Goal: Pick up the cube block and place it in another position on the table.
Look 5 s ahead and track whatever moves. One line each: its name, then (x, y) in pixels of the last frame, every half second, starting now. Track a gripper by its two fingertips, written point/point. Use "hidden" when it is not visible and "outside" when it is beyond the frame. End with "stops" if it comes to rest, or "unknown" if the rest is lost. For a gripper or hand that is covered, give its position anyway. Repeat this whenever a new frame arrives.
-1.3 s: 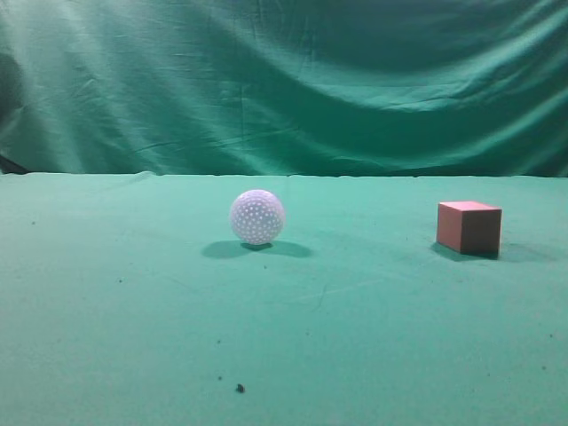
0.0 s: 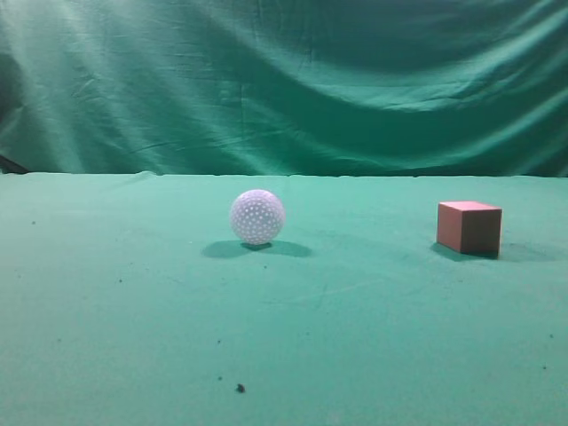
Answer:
red cube block: (470, 228) (470, 228) (470, 228) (470, 228) (446, 206) (435, 193) (440, 194) stops
black robot gripper: outside outside outside (448, 142)/(539, 139) (429, 172)/(489, 169) (420, 190)/(461, 188) (425, 190)/(464, 189) outside outside outside outside

